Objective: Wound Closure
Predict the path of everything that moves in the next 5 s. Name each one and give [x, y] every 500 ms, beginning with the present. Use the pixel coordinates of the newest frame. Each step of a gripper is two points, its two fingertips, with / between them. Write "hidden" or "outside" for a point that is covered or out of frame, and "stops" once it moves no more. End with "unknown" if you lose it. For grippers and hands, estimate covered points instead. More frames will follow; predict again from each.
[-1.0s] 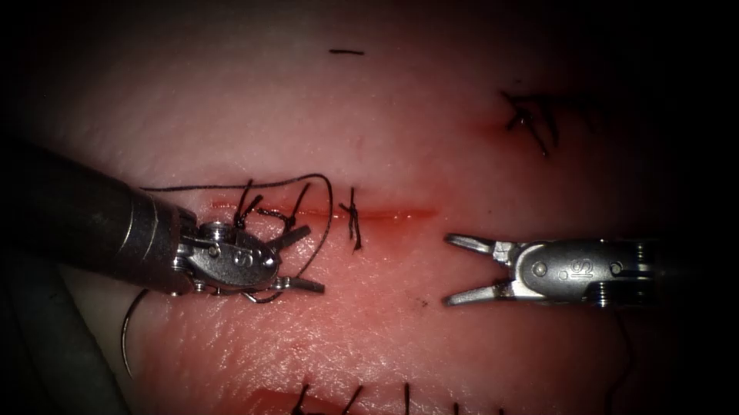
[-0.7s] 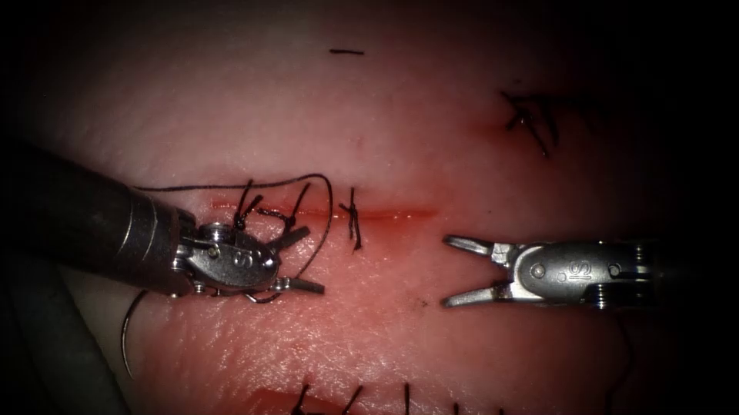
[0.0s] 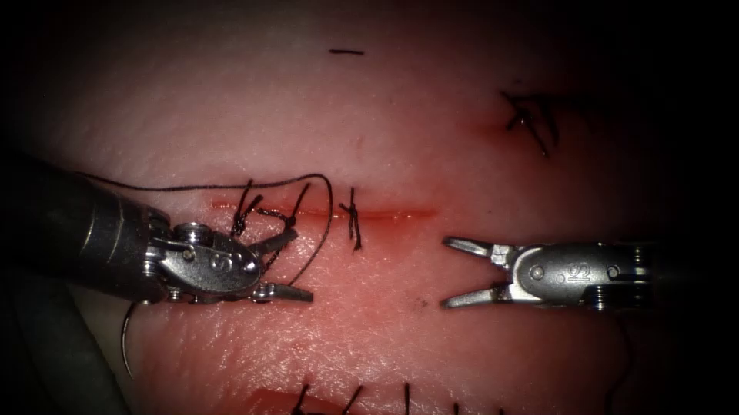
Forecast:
curved metal suture needle: [169, 302] [169, 302] [169, 302] [169, 302] [169, 302] [163, 310] [154, 309] [171, 295] [206, 289] [246, 271] [283, 229]
long black suture thread: [206, 201] [206, 201] [206, 201] [206, 201] [206, 201] [201, 212] [200, 214] [200, 201] [200, 188] [205, 170] [232, 142]
left gripper: [296, 233]/[313, 297] [240, 244]/[255, 312] [177, 251]/[189, 320] [134, 267]/[149, 329] [137, 273]/[151, 329] [151, 282]/[160, 314] [157, 282]/[163, 299] [174, 280]/[177, 293] [219, 276]/[221, 288] [260, 263]/[261, 274] [296, 223]/[297, 230]
right gripper: [442, 241]/[441, 304] [436, 242]/[434, 304] [435, 243]/[433, 305] [434, 244]/[432, 307] [432, 249]/[430, 311] [431, 253]/[429, 314] [431, 254]/[429, 317] [433, 255]/[431, 317] [434, 256]/[432, 319] [435, 249]/[429, 312] [450, 189]/[437, 250]

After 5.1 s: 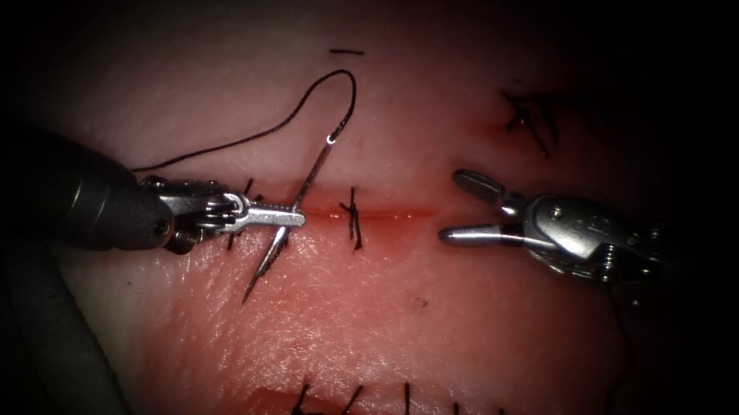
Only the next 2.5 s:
curved metal suture needle: [290, 220] [314, 174] [315, 169] [321, 186] [333, 191] [337, 192]
long black suture thread: [238, 136] [260, 99] [259, 95] [261, 101] [268, 102] [270, 103]
left gripper: [303, 214]/[304, 220] [331, 171]/[331, 175] [332, 167]/[332, 172] [337, 182]/[337, 187] [347, 187]/[348, 192] [351, 188]/[351, 193]
right gripper: [454, 174]/[439, 235] [462, 119]/[441, 164] [426, 111]/[407, 151] [397, 107]/[376, 147] [370, 105]/[347, 146] [352, 104]/[329, 146]

